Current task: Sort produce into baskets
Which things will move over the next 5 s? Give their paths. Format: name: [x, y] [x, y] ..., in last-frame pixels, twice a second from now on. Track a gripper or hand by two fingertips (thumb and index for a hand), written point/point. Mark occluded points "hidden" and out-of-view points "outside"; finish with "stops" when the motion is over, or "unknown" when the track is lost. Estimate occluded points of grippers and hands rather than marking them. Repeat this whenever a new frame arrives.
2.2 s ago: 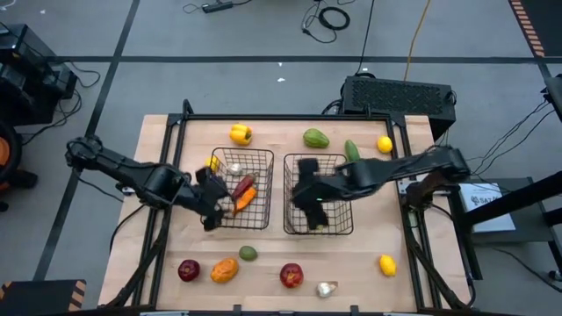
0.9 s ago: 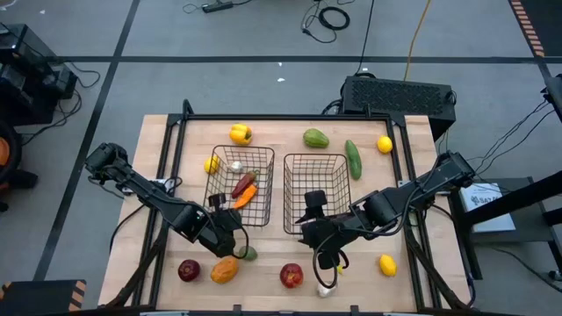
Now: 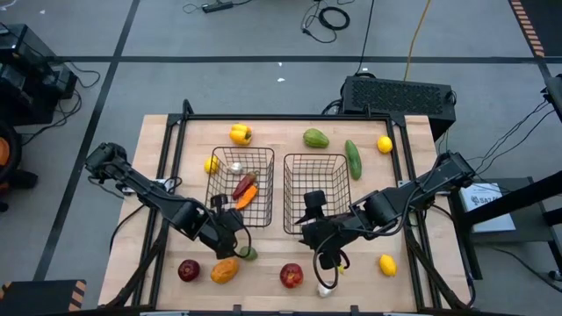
robot's left gripper: [239, 224]/[239, 229] [234, 218]/[236, 229] [236, 220]/[237, 228] [241, 227]/[241, 231] [240, 227]/[241, 238] [242, 212]/[246, 236] [245, 187]/[251, 211] [243, 176]/[250, 199] [243, 163]/[252, 186] stops
robot's right gripper: [300, 239]/[297, 223] [302, 238]/[299, 223] [302, 238]/[299, 223] [303, 238]/[299, 223] [303, 238]/[300, 222] [308, 200]/[308, 185] [313, 145]/[316, 127] [316, 151]/[321, 132] [316, 149]/[322, 131] [315, 132]/[324, 117] [311, 145]/[320, 130]

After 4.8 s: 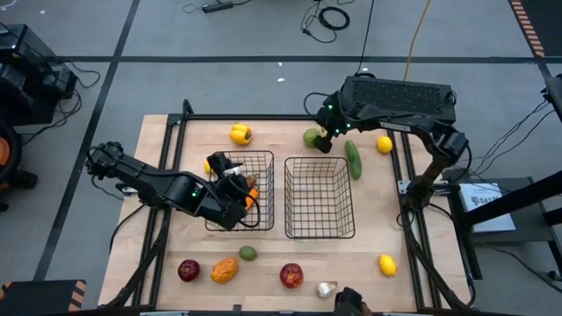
green chayote: [316, 139] [316, 139] [314, 141] [315, 141] [315, 138] [315, 138] [314, 138] [314, 139] [312, 130] [291, 159] [267, 189]
robot's right gripper: [312, 142]/[321, 127] [311, 146]/[318, 131] [312, 146]/[318, 132] [313, 145]/[318, 134] [314, 140]/[317, 131] [313, 146]/[319, 131] [313, 146]/[318, 133] [314, 143]/[317, 134] [314, 133]/[319, 124] [289, 166]/[292, 155] [264, 202]/[265, 189]

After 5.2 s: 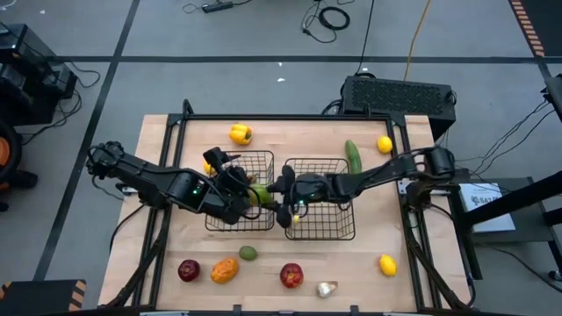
green chayote: [260, 195] [256, 208] [253, 219] stops
green cucumber: [353, 159] [353, 159] [353, 159] [353, 159] [353, 159] [353, 159] [353, 159] [353, 159] [354, 158] [352, 155] [351, 144]
robot's right gripper: [259, 203]/[262, 191] [258, 207]/[261, 192] [276, 195]/[279, 176] [348, 136]/[364, 125] [357, 143]/[372, 136] [358, 155]/[371, 147] [356, 163]/[368, 155] [352, 168]/[364, 160] [354, 170]/[365, 162] [355, 166]/[362, 162] [350, 156]/[356, 152]

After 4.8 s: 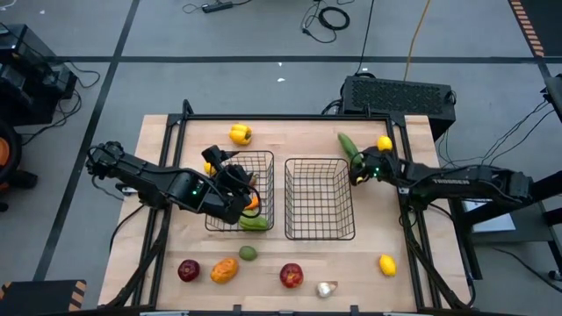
green cucumber: [350, 151] [352, 134] [325, 150] [313, 168] [302, 186] [299, 184] [300, 185] [301, 187] [292, 186] [251, 180] [241, 187]
robot's left gripper: [240, 151]/[253, 172] [240, 151]/[253, 172] [247, 153]/[257, 175] [279, 168]/[282, 195] [289, 176]/[287, 201] [289, 172]/[286, 195] [288, 176]/[287, 190] [287, 178]/[286, 188] [277, 176]/[276, 186] [226, 176]/[232, 185] [223, 190]/[231, 197]
robot's right gripper: [352, 162]/[359, 158] [355, 147]/[362, 142] [332, 163]/[336, 156] [321, 189]/[321, 180] [312, 197]/[312, 188] [310, 197]/[310, 188] [310, 197]/[310, 188] [310, 197]/[310, 188] [311, 199]/[310, 179] [315, 197]/[314, 175] [315, 195]/[314, 174]

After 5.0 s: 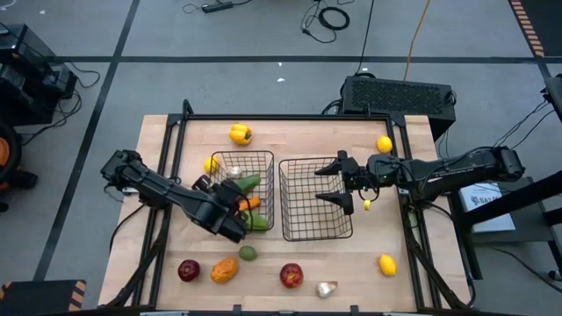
hand on the left: outside outside outside outside [209, 313]/[215, 292] [200, 313]/[206, 290] [196, 308]/[201, 282] [201, 304]/[205, 279] [205, 302]/[209, 279] [206, 301]/[211, 279] [201, 306]/[206, 281]
robot's left gripper: [223, 190]/[231, 197] [225, 169]/[236, 183] [223, 125]/[231, 141] [237, 107]/[239, 124] [249, 112]/[246, 127] [243, 116]/[240, 131] [234, 116]/[233, 133] [236, 120]/[233, 137] [241, 123]/[237, 140] [241, 124]/[238, 140] [239, 118]/[237, 134]

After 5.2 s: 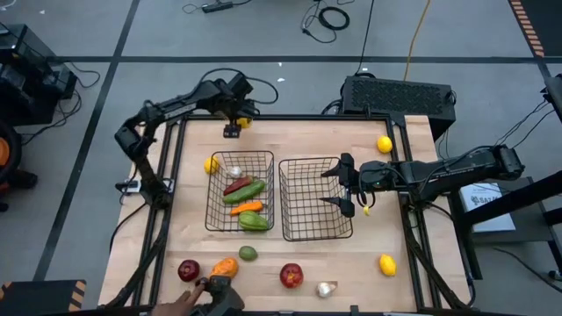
yellow bell pepper: [241, 118] [240, 117] [251, 154] [255, 167] [255, 169] [256, 172] stops
robot's left gripper: [239, 110]/[238, 127] [233, 109]/[238, 129] [243, 155]/[248, 175] [244, 159]/[254, 175] [248, 164]/[259, 180] [248, 164]/[260, 182] [251, 165]/[262, 183] [252, 166]/[263, 185] [252, 171]/[262, 191] stops
robot's right gripper: [320, 198]/[321, 176] [320, 198]/[321, 176] [320, 199]/[321, 177] [320, 199]/[322, 178] [320, 198]/[322, 177] [319, 191]/[324, 171] [350, 138]/[368, 123] [376, 127]/[397, 121] [380, 139]/[399, 133] [377, 145]/[397, 138] [377, 145]/[397, 138]

